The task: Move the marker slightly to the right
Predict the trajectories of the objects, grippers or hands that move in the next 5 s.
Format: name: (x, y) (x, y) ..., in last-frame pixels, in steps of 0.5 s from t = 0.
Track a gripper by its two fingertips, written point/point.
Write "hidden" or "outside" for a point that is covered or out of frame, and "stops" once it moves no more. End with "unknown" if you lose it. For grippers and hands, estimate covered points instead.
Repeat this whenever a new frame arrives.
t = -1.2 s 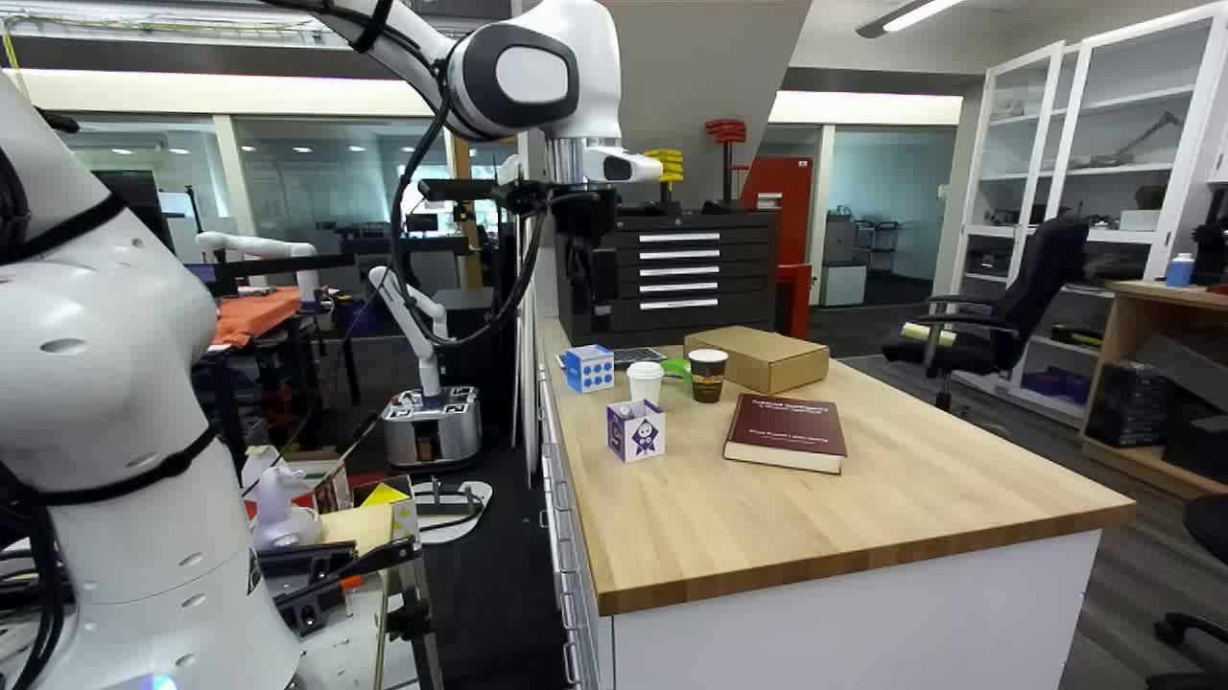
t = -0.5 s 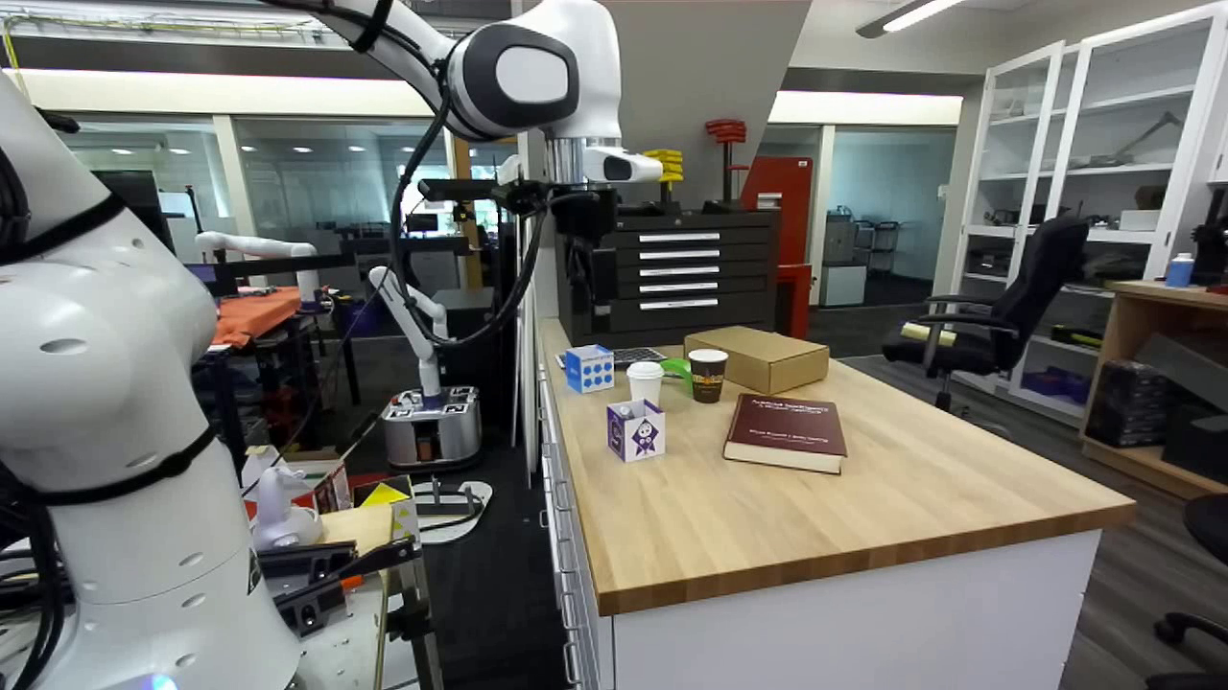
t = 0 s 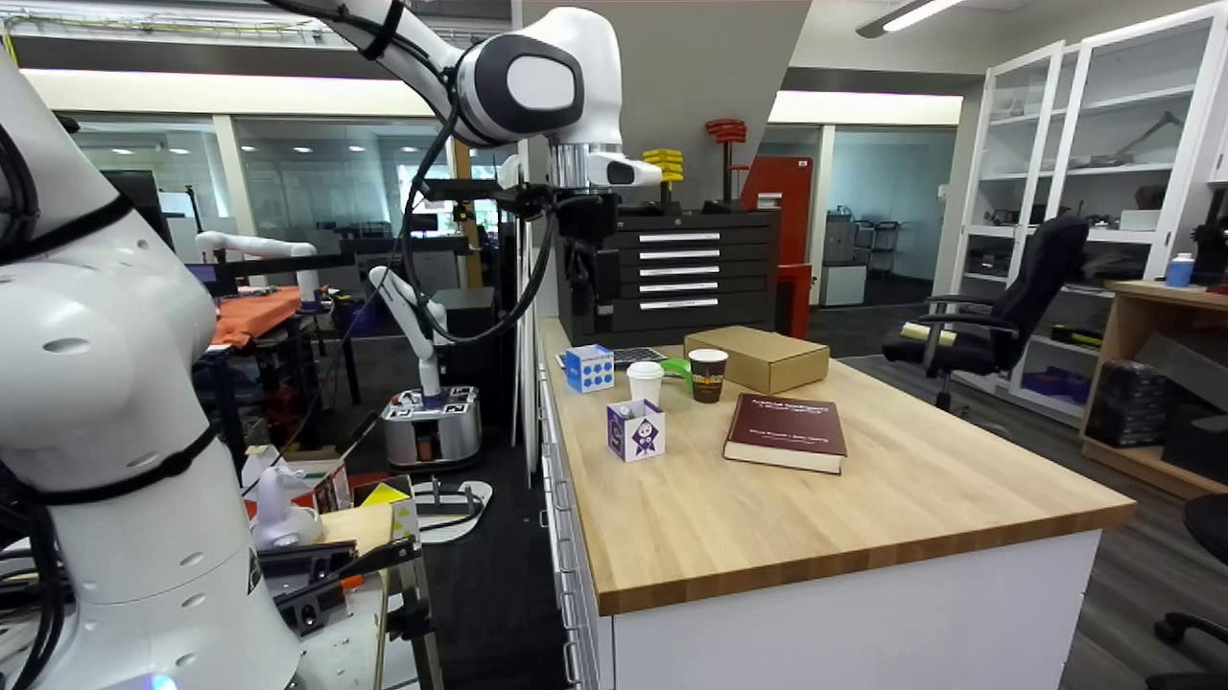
gripper: (604, 331)/(583, 316) (625, 336)/(596, 326) (640, 360)/(607, 349) (642, 368)/(608, 356) (644, 372)/(611, 359) (647, 400)/(616, 382) (645, 411)/(614, 391) (642, 417)/(611, 395) (641, 421)/(611, 399) (635, 422)/(615, 407) (628, 419)/(620, 413)

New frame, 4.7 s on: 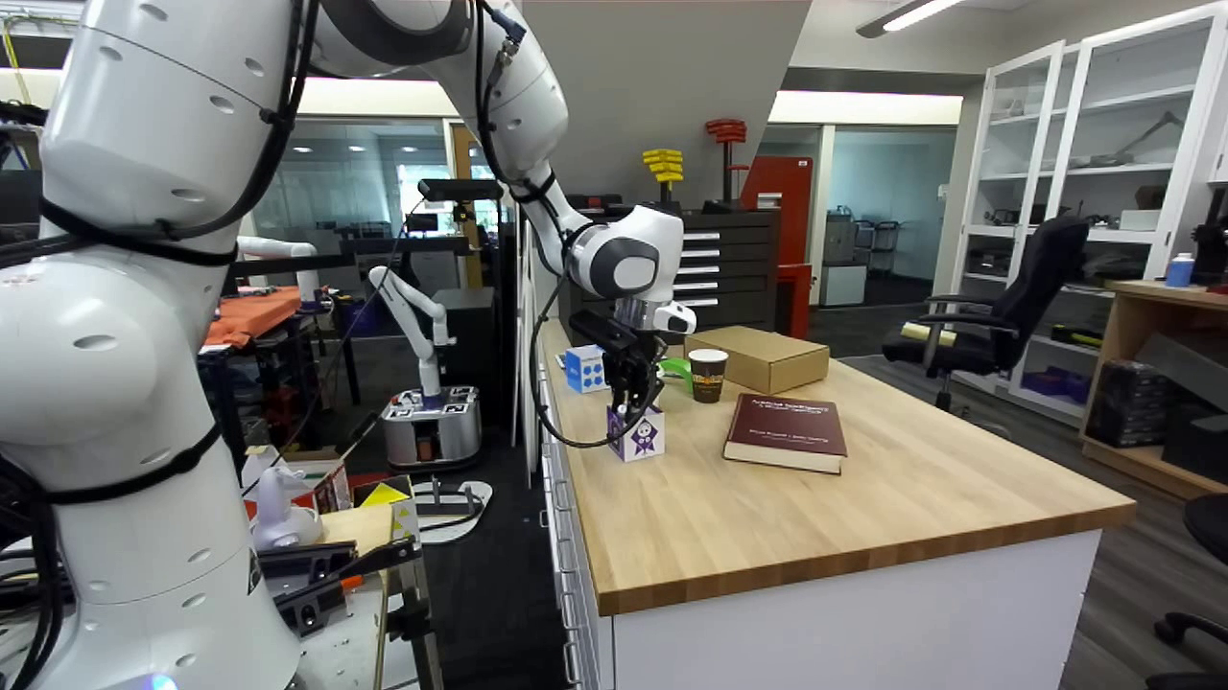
black and grey marker: (635, 424) (635, 422) (628, 402) (634, 385) (655, 388) (685, 417) (697, 449) (684, 466) (660, 467) (643, 477) (639, 489)
gripper: (631, 421)/(618, 411) (627, 417)/(619, 411) (615, 399)/(607, 393) (616, 375)/(608, 370) (633, 377)/(626, 372) (659, 405)/(653, 399) (674, 439)/(668, 432) (656, 462)/(651, 455) (625, 470)/(619, 464) (621, 478)/(608, 466) (635, 475)/(608, 452)

